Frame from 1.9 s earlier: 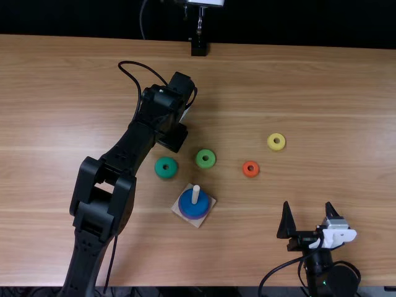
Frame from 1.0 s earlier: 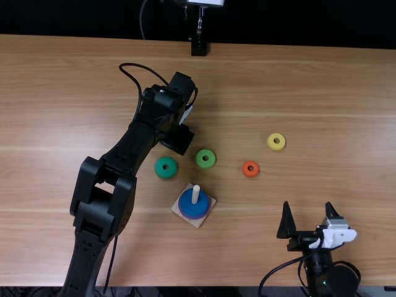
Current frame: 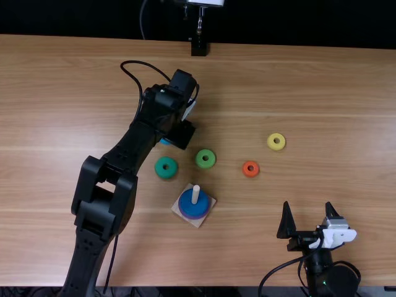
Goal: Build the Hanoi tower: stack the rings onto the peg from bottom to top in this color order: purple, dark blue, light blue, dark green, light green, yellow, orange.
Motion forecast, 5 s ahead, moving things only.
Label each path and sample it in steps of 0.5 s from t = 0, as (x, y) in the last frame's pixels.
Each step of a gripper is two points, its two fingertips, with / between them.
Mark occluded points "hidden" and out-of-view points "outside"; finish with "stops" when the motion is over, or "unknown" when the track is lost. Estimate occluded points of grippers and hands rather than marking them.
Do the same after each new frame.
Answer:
light blue ring: (166, 133) hidden hidden hidden hidden (191, 183) (193, 183) (195, 187) (196, 193) (194, 200) (192, 202)
robot's left gripper: (157, 129)/(181, 140) (157, 131)/(178, 141) (144, 126)/(170, 136) (158, 161)/(184, 174) (165, 166)/(193, 177) (176, 172)/(205, 183) (180, 174)/(208, 185) (183, 177)/(211, 188) (180, 184)/(207, 196) (180, 186)/(209, 198) (178, 192)/(214, 206)

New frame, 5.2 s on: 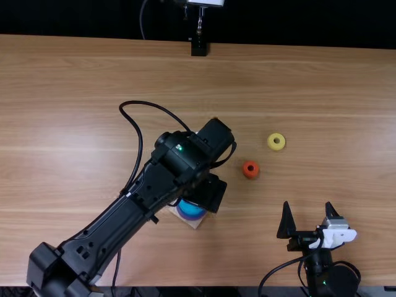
dark green ring: hidden hidden (166, 168) (166, 168) (166, 168) (166, 168) (164, 168) (160, 172) (158, 171) (166, 167) (179, 175)
robot's left gripper: (173, 188)/(211, 201) (171, 159)/(210, 167) (155, 147)/(190, 163) (143, 155)/(176, 172) (146, 157)/(177, 173) (146, 159)/(177, 175) (153, 160)/(174, 171) (153, 161)/(173, 171) (148, 161)/(169, 172) (159, 158)/(183, 168) (168, 165)/(194, 175)

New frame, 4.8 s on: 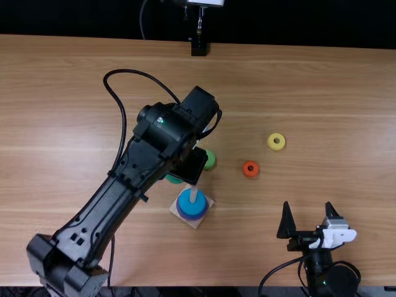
dark green ring: (175, 172) (184, 180) (190, 185) (191, 187) (192, 188) (193, 190) (194, 192) (192, 199) stops
robot's left gripper: (166, 162)/(191, 172) (174, 170)/(201, 180) (180, 175)/(206, 185) (179, 178)/(205, 189) (182, 181)/(207, 192) (183, 180)/(208, 191) (183, 181)/(209, 192) (177, 185)/(212, 198) (176, 164)/(214, 177) (185, 143)/(217, 165) (186, 143)/(215, 163)

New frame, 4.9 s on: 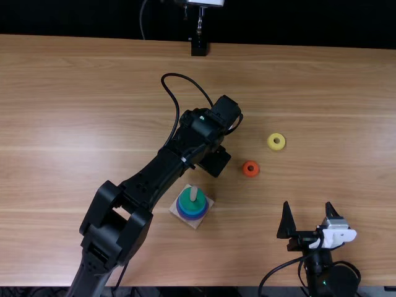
light green ring: hidden (205, 159) (205, 159) (205, 159) (205, 154) (204, 149) (198, 153) (189, 154) (184, 155) hidden (189, 181)
robot's left gripper: (184, 144)/(214, 165) (188, 143)/(216, 163) (187, 146)/(215, 166) (198, 149)/(216, 161) (199, 150)/(215, 160) (200, 138)/(217, 149) (190, 141)/(208, 152) (183, 137)/(204, 147) (175, 142)/(198, 151) (175, 155)/(199, 161) (181, 169)/(205, 174)

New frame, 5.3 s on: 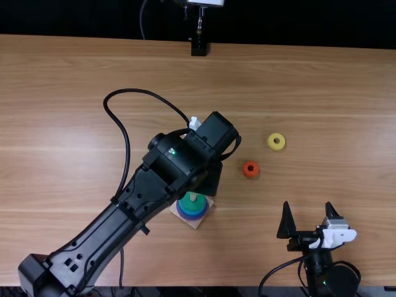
light green ring: (192, 184) (191, 189) (191, 193) (191, 198) stops
robot's left gripper: (185, 174)/(209, 179) (182, 180)/(207, 185) (181, 182)/(205, 187) (175, 186)/(206, 192) (176, 181)/(214, 189) (145, 98)/(188, 96) (65, 137)/(107, 129) (53, 172)/(101, 179) (56, 194)/(100, 196) (60, 195)/(103, 199) (61, 195)/(104, 199)

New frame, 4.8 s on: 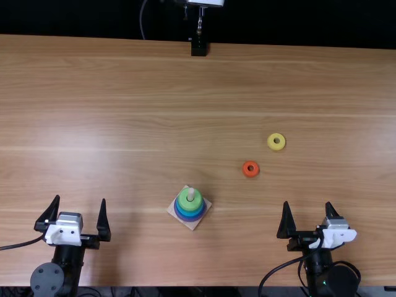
robot's right gripper: (286, 202)/(326, 201) (286, 202)/(326, 201) (286, 202)/(326, 201) (286, 202)/(326, 201) (307, 197)/(355, 196) (315, 154)/(364, 153) (293, 114)/(335, 113) (274, 134)/(310, 133) (267, 126)/(302, 124) (257, 133)/(290, 131) (256, 133)/(289, 130)

